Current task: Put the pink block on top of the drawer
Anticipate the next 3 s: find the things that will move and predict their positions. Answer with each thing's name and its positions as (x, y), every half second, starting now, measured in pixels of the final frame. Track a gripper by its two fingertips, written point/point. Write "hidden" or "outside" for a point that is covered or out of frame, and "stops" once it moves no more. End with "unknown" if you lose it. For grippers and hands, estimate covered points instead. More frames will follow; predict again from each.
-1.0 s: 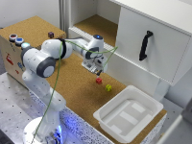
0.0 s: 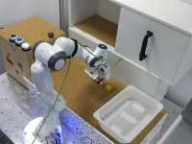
pinkish-red block: (99, 81) (100, 80) (100, 79) (92, 67) (83, 56) (71, 49) (64, 45)
gripper: (103, 80)/(95, 75) (102, 80)/(99, 78) (103, 77)/(100, 75) (96, 65)/(92, 64) (86, 54)/(81, 54) (75, 47)/(72, 47) (64, 41)/(60, 42)

